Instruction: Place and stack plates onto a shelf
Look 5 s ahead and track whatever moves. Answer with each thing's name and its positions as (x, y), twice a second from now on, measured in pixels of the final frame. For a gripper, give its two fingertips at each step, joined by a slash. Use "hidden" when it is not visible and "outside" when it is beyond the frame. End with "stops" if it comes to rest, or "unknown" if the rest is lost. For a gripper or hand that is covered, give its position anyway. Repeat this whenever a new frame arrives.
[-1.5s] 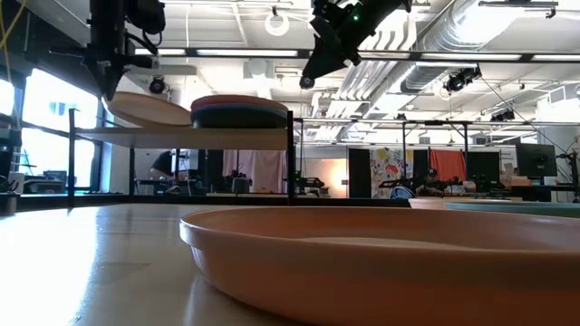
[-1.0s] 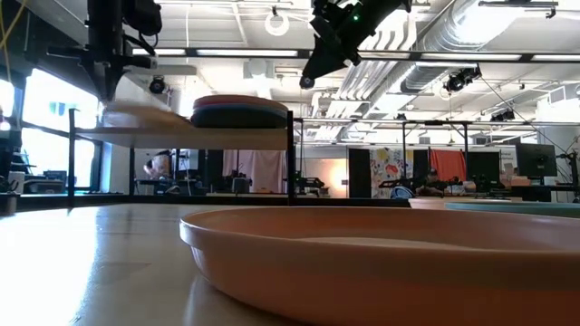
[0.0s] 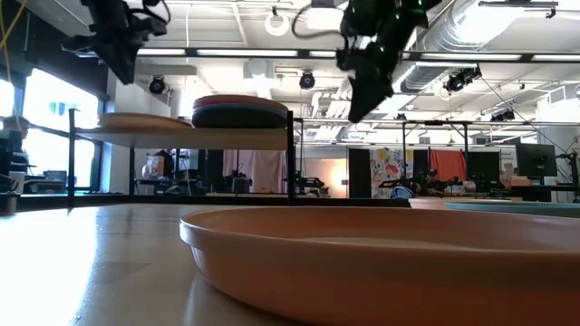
peach plate: (456, 206) (456, 206) (456, 206) (456, 206) (456, 206) (454, 201) (445, 176) (436, 152) (423, 127) (416, 108) (389, 83)
robot's left gripper: (127, 85)/(130, 84) (168, 69)/(170, 67) (186, 70)/(188, 69) (209, 77)/(211, 75) (210, 80)/(212, 78) (210, 80)/(212, 78) (206, 81)/(208, 79) (190, 84)/(192, 83) (184, 85)/(186, 83) (166, 106)/(168, 104) (184, 89)/(186, 86)
robot's right gripper: (349, 121)/(353, 123) (393, 167)/(399, 168) (428, 194)/(435, 193) (441, 208)/(448, 206) (446, 210)/(450, 209) (448, 208)/(448, 208) (427, 170)/(427, 170) (412, 129)/(412, 129) (390, 87)/(390, 87) (394, 69)/(394, 69) (379, 39)/(379, 39)

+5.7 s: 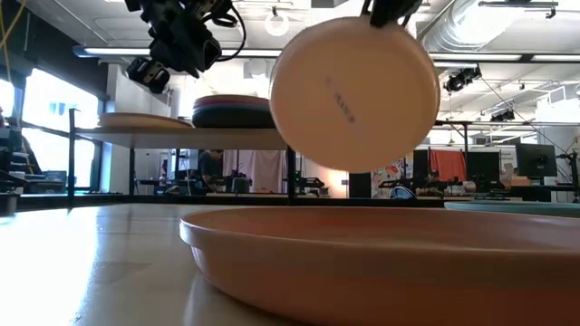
peach plate: (354, 94) (335, 91) (318, 79) (305, 66) (300, 66) (299, 67) (293, 63) (291, 60) (291, 46) (295, 30) (291, 23)
robot's left gripper: (196, 76)/(199, 73) (198, 76)/(201, 73) (213, 73)/(221, 62) (216, 80)/(226, 69) (226, 75)/(236, 64) (222, 76)/(231, 64) (215, 76)/(225, 64) (211, 65)/(221, 52) (215, 60)/(224, 49) (228, 55)/(229, 54) (227, 59)/(227, 59)
robot's right gripper: (375, 27)/(375, 27) (359, 42)/(359, 42) (338, 13)/(338, 13) (334, 9)/(334, 9) (321, 8)/(321, 8) (320, 6)/(320, 6) outside (299, 4)/(299, 4) outside stops

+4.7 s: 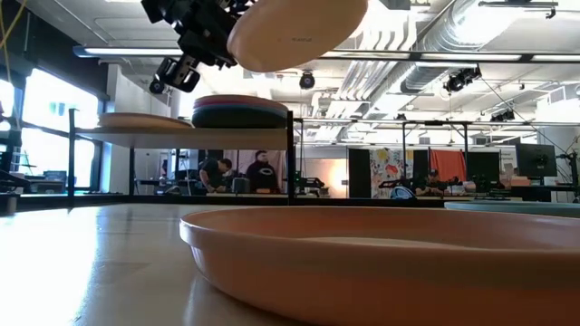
peach plate: (297, 24) (286, 22) (254, 21) (222, 25) (197, 52) (174, 75) (160, 86) (146, 96) (146, 104) (146, 112) (146, 114)
robot's left gripper: (229, 56)/(230, 55) (224, 63)/(224, 62) (189, 74)/(189, 73) (180, 61)/(180, 61) (161, 77)/(162, 77) (123, 85)/(124, 85) (102, 87)/(102, 87) (97, 94)/(97, 94) (98, 99)/(99, 99) (94, 100)/(103, 99) (117, 89)/(125, 86)
robot's right gripper: outside outside/(285, 1) outside outside (299, 20)/(301, 25) (309, 39)/(312, 42) (309, 54)/(310, 56) (310, 65)/(311, 67) (312, 67)/(312, 68) (316, 70)/(316, 72) (317, 71)/(317, 73)

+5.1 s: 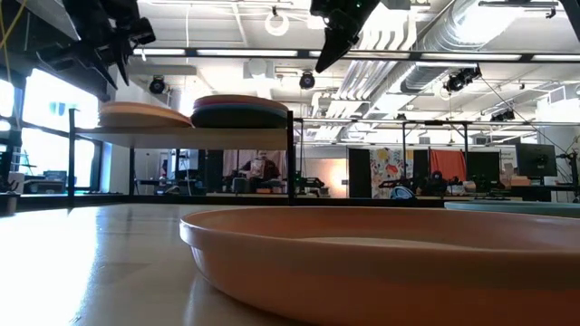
robot's left gripper: (118, 88)/(126, 86) (117, 91)/(125, 89) (118, 102)/(126, 101) (121, 103)/(129, 101) (120, 86)/(128, 83) (111, 76)/(116, 71) (97, 65)/(100, 59) (115, 49)/(117, 41) (126, 44)/(128, 36) (129, 46)/(130, 38) (136, 52)/(137, 45)
robot's right gripper: (317, 71)/(317, 73) (317, 71)/(317, 73) (316, 71)/(317, 73) (317, 71)/(317, 73) (333, 74)/(337, 81) (342, 86)/(351, 93) (399, 145)/(412, 147) (478, 194)/(489, 189) (487, 220)/(499, 214) (496, 221)/(497, 220) (470, 186)/(470, 186)

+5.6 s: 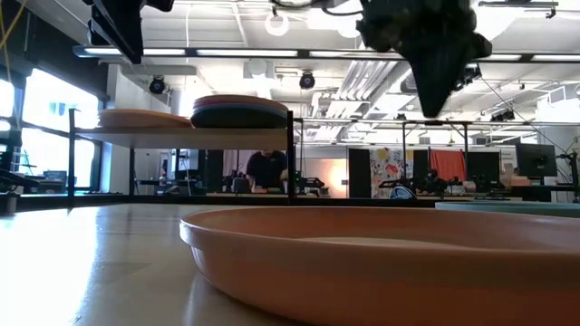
green plate: (515, 214) (515, 214) (515, 214) (516, 214) (473, 177) (419, 131) (357, 87) (319, 68) (313, 66) (307, 66) (300, 66)
robot's left gripper: (138, 63)/(140, 57) (133, 60)/(134, 53) (133, 60)/(134, 53) (133, 60)/(134, 53) (134, 60)/(135, 54) (129, 67)/(130, 59) (113, 79)/(126, 68) (183, 42)/(197, 24) (207, 57)/(224, 39) (214, 69)/(231, 53) (214, 69)/(232, 54)
robot's right gripper: (429, 116)/(429, 116) (460, 170)/(466, 169) (484, 217)/(496, 213) (502, 227)/(506, 226) (501, 202)/(501, 202) (415, 102)/(415, 102) (375, 39)/(375, 39) (355, 12)/(355, 12) (368, 15)/(368, 15) (371, 17)/(371, 17) (346, 24)/(346, 24)

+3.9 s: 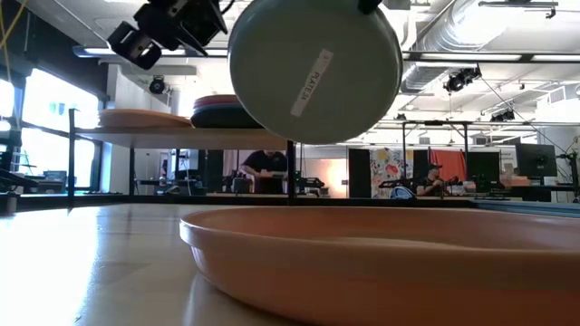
green plate: (314, 66) (308, 66) (301, 66) (299, 56) (297, 43) (289, 34) (254, 40) (219, 45) (184, 43) (149, 42) (146, 58)
robot's left gripper: (205, 52)/(221, 34) (213, 68)/(230, 52) (214, 69)/(231, 54) (217, 68)/(227, 58) (224, 67)/(225, 65) (222, 68)/(223, 67) (210, 77)/(211, 76) (159, 68)/(159, 68) (148, 41)/(149, 41) (108, 48)/(108, 48) (87, 57)/(88, 57)
robot's right gripper: (363, 13)/(363, 13) (371, 17)/(371, 17) (349, 23)/(349, 23) (340, 26)/(340, 26) (339, 25)/(339, 25) (339, 19)/(330, 29) (359, 29)/(346, 41) outside/(340, 13) outside outside outside

